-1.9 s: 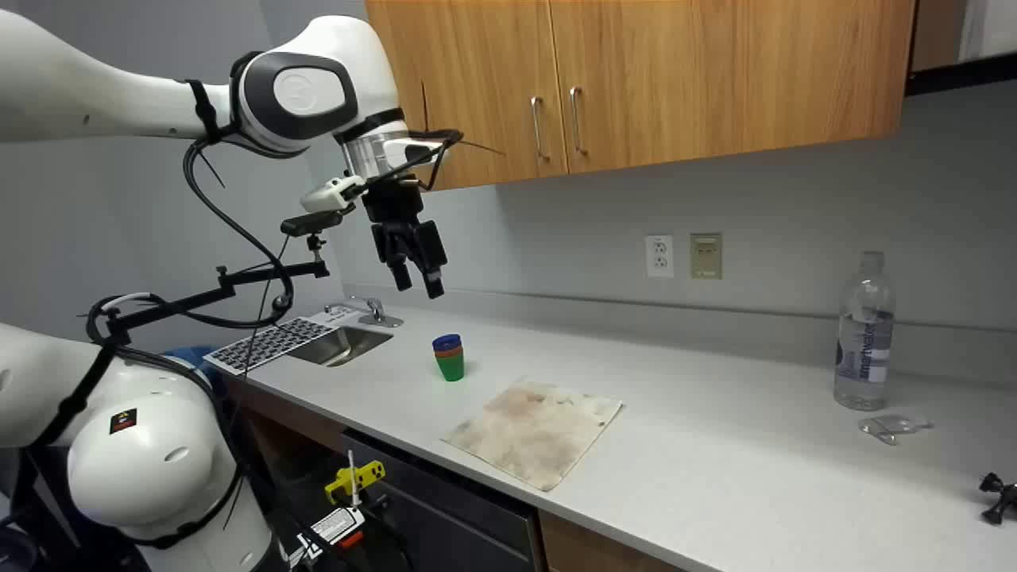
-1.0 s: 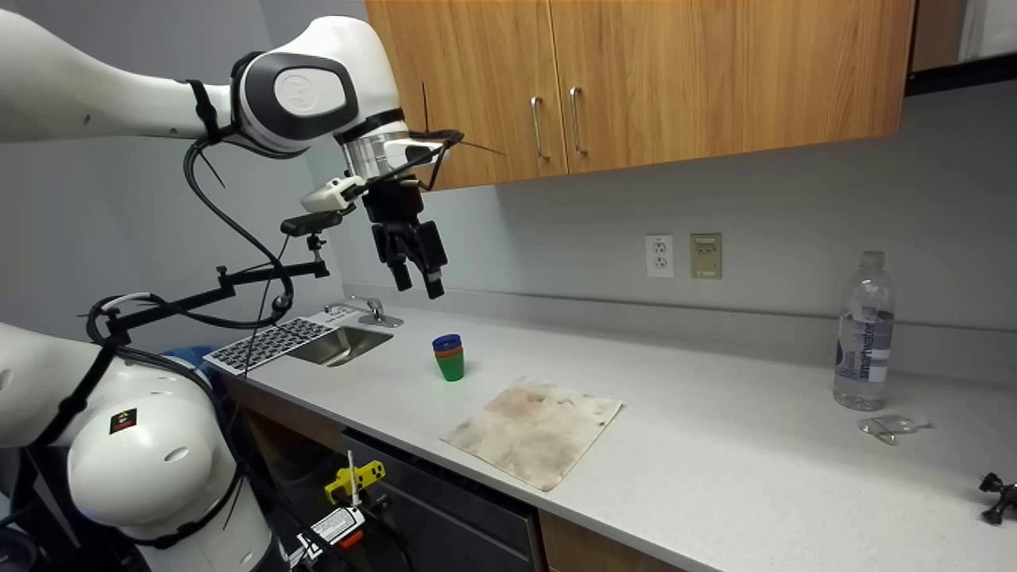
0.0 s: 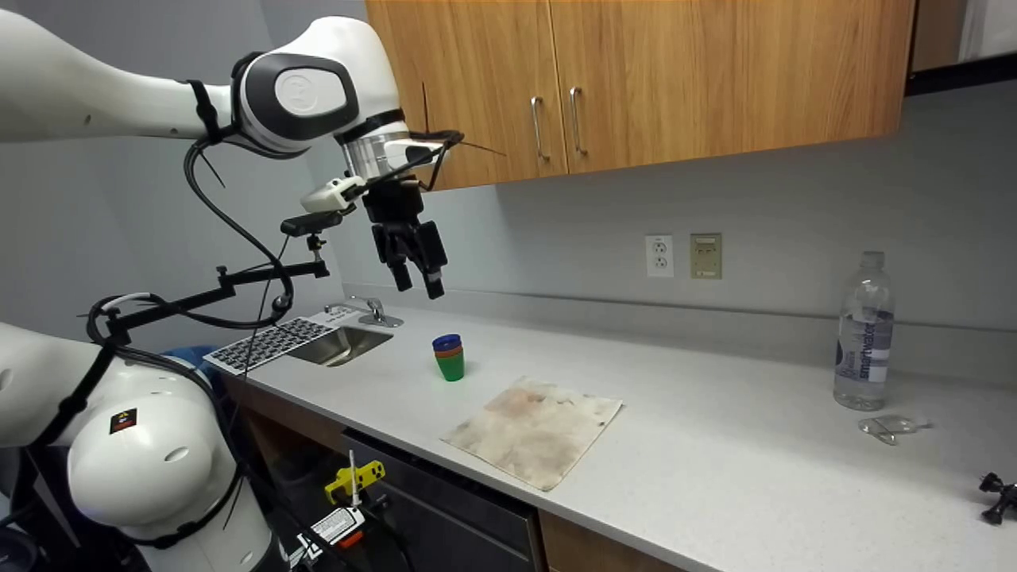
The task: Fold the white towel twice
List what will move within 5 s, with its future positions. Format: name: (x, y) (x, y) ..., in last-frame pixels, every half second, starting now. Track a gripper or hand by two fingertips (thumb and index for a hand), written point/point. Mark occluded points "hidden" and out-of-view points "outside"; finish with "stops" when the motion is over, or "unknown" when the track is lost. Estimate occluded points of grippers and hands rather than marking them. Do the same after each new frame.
human hand: outside outside outside outside outside (22, 472)/(32, 469) (21, 486)/(32, 482) (14, 452)/(24, 457) (17, 446)/(38, 470) (27, 465)/(45, 489) (25, 479)/(49, 496)
gripper: (438, 296)/(409, 290) (439, 308)/(410, 300) (440, 310)/(411, 303) (468, 333)/(440, 323) (475, 348)/(447, 335) (488, 365)/(461, 349) (512, 412)/(487, 390) (514, 428)/(489, 404) (522, 442)/(497, 417) (540, 463)/(516, 436) (553, 480)/(530, 453)

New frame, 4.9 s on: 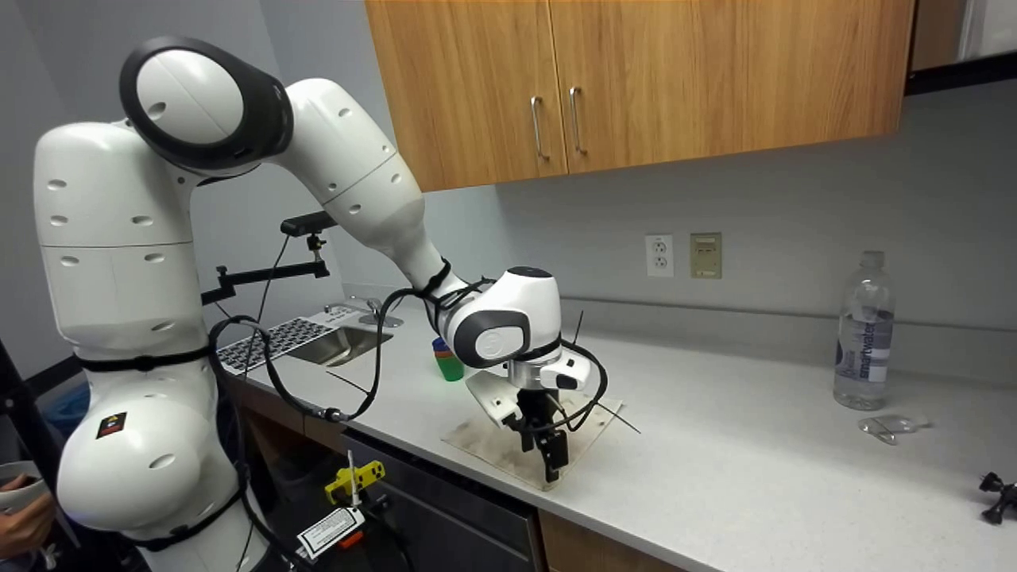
stained white towel: (534, 431) (534, 431) (534, 431) (534, 431) (534, 431) (533, 429) (531, 423) (532, 419) (530, 417) (531, 412) (532, 409)
human hand: (25, 478)/(49, 496) (25, 482)/(51, 499) (26, 483)/(49, 500) (27, 484)/(47, 500) (20, 468)/(37, 481) (40, 422)/(53, 434) (73, 392)/(88, 405) (77, 393)/(90, 401) (81, 385)/(94, 395) (84, 392)/(97, 402) (86, 399)/(99, 408)
gripper: (552, 478)/(529, 451) (555, 486)/(534, 458) (552, 493)/(533, 463) (551, 494)/(540, 473) (550, 480)/(550, 480) (546, 477)/(546, 476) (539, 423)/(538, 422) (544, 397)/(543, 397) (525, 395)/(524, 394) (525, 382)/(525, 382) (527, 380)/(527, 380)

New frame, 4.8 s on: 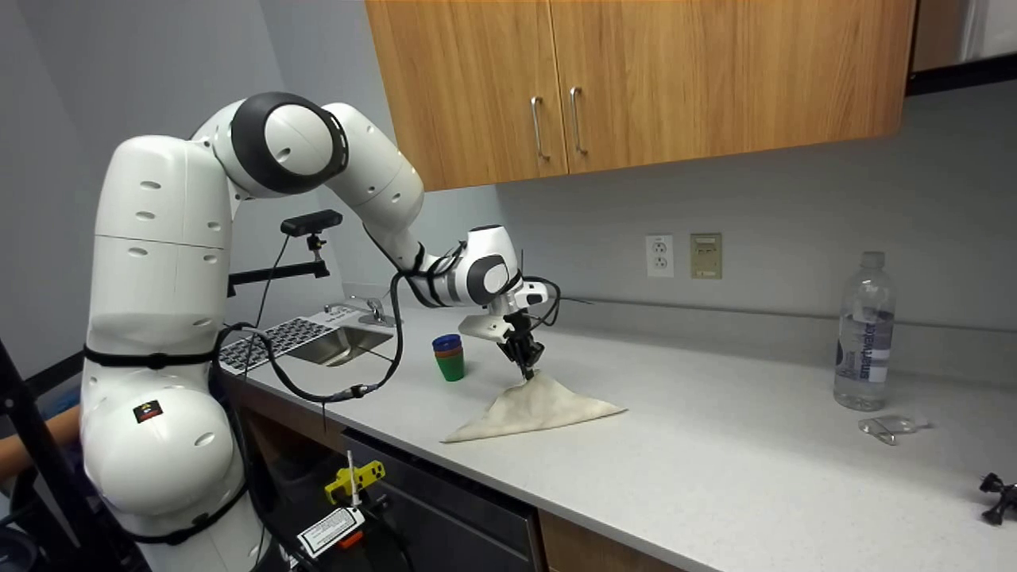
stained white towel: (532, 408) (531, 409) (529, 410) (528, 410) (528, 410) (528, 410) (528, 410) (528, 410) (527, 410) (522, 411) (495, 423)
gripper: (530, 377)/(529, 377) (520, 384)/(519, 384) (520, 381)/(511, 378) (521, 369)/(499, 359) (501, 400)/(478, 386) (479, 429)/(457, 413) (467, 440)/(449, 421) (463, 445)/(446, 426) (460, 441)/(452, 430) (453, 439)/(452, 438) (418, 465)/(418, 465)

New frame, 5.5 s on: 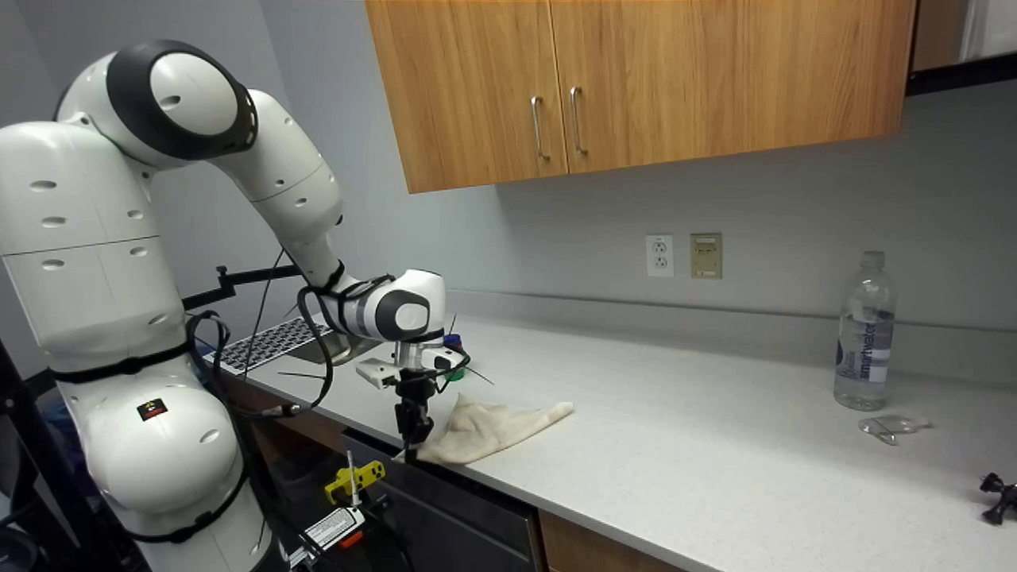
stained white towel: (480, 429) (491, 423) (502, 417) (510, 416) stops
human hand: outside outside (67, 388)/(81, 404) (68, 388)/(82, 402) (71, 388)/(84, 401) (69, 382)/(80, 397) (13, 334)/(38, 339) outside outside outside outside
gripper: (411, 460)/(410, 459) (452, 416)/(451, 415) (496, 388)/(495, 387) (519, 392)/(518, 391) (538, 395)/(532, 392) (545, 392)/(527, 383) (528, 391)/(509, 378) (498, 377)/(478, 365) (482, 349)/(457, 342) (477, 333)/(450, 328) (477, 334)/(450, 329)

